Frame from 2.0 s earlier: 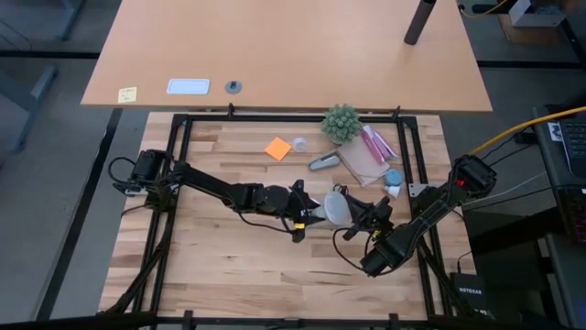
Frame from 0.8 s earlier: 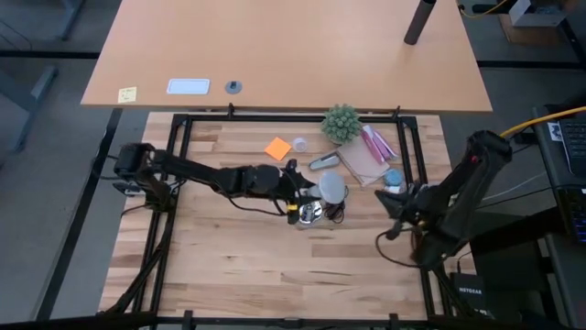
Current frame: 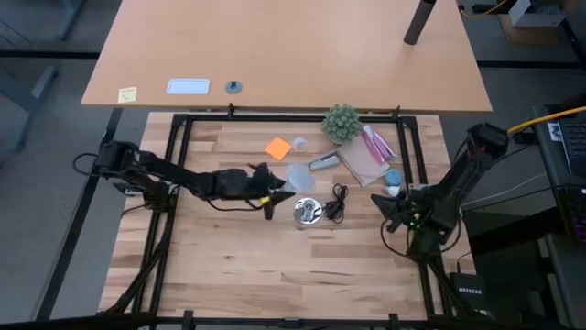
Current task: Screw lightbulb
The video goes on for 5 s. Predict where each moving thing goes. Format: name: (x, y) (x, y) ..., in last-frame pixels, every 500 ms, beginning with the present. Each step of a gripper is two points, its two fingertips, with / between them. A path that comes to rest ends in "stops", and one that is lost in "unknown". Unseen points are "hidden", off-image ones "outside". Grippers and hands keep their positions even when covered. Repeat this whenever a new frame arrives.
white light bulb: (299, 179) (310, 178) (313, 180) (314, 184) (314, 184) (310, 186) (307, 187) (307, 190) (305, 195) stops
robot's left gripper: (294, 187)/(296, 194) (312, 187)/(313, 194) (314, 186)/(315, 194) (315, 190)/(315, 198) (315, 190)/(315, 198) (315, 192)/(315, 200) (315, 193)/(316, 202) (315, 193)/(316, 202) (313, 198)/(313, 207) stops
robot's right gripper: (371, 196)/(371, 196) (365, 188)/(365, 188) (362, 199)/(362, 199) (346, 213)/(346, 213) (342, 195)/(342, 195) (333, 185)/(333, 185) (318, 188)/(318, 188) (321, 186)/(321, 185) (319, 186)/(319, 185) (310, 188)/(310, 188) (311, 185)/(311, 185)

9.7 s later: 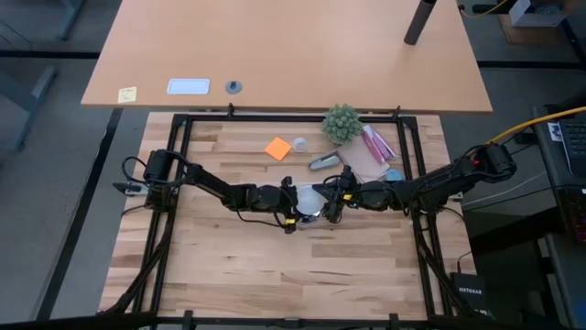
robot's left gripper: (311, 199)/(313, 212) (309, 199)/(311, 211) (306, 198)/(307, 210) (300, 201)/(301, 212) (289, 207)/(290, 219) (293, 213)/(293, 225) (294, 209)/(294, 216) (293, 208)/(293, 209) (291, 205)/(291, 205) (291, 202)/(291, 203) (290, 199)/(290, 199)
robot's right gripper: (313, 189)/(313, 189) (313, 189)/(313, 189) (313, 189)/(313, 189) (313, 189)/(313, 189) (313, 189)/(313, 189) (313, 190)/(313, 190) (312, 192)/(312, 191) (312, 193)/(312, 193) (312, 195)/(312, 194) (311, 196)/(311, 196) (311, 202)/(311, 202)

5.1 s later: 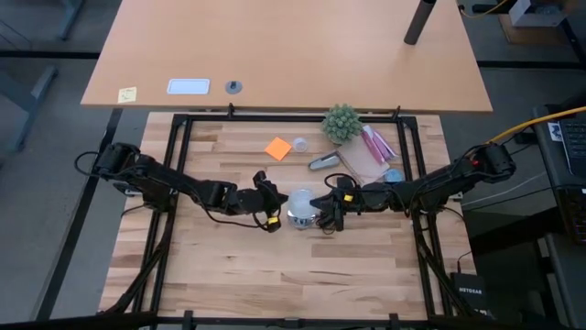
robot's left gripper: (290, 197)/(290, 198) (291, 191)/(291, 191) (288, 188)/(288, 188) (282, 206)/(282, 206) (288, 211)/(288, 211) (289, 205)/(289, 205) (288, 200)/(289, 200) (287, 201)/(287, 201) (288, 208)/(288, 209) (293, 217)/(293, 217) (291, 210)/(291, 210)

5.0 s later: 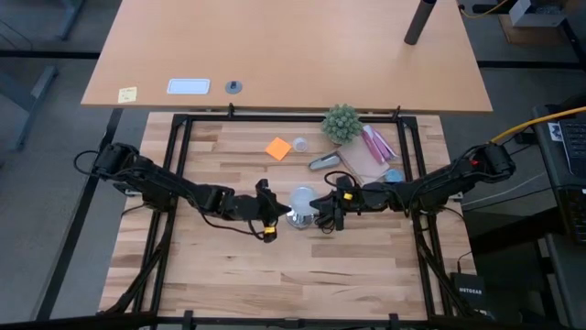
robot's right gripper: (310, 203)/(310, 203) (310, 203)/(310, 203) (310, 202)/(310, 202) (310, 200)/(310, 200) (310, 199)/(310, 198) (317, 186)/(317, 186) (317, 190)/(317, 190) (316, 193)/(316, 193) (316, 197)/(316, 197) (315, 202)/(315, 201) (317, 204)/(317, 204)

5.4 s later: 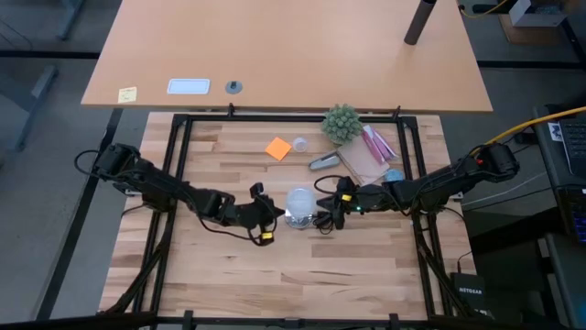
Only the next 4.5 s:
robot's left gripper: (285, 212)/(285, 212) (287, 221)/(287, 221) (290, 214)/(290, 214) (290, 214)/(290, 214) (290, 214)/(290, 214) (290, 214)/(290, 214) (289, 213)/(289, 213) (287, 210)/(288, 210) (286, 205)/(286, 205) (287, 194)/(287, 194)
robot's right gripper: (317, 203)/(317, 203) (319, 191)/(319, 191) (318, 191)/(318, 191) (318, 196)/(318, 196) (319, 189)/(319, 189) (315, 191)/(316, 191) (314, 195)/(314, 195) (315, 201)/(315, 201) stops

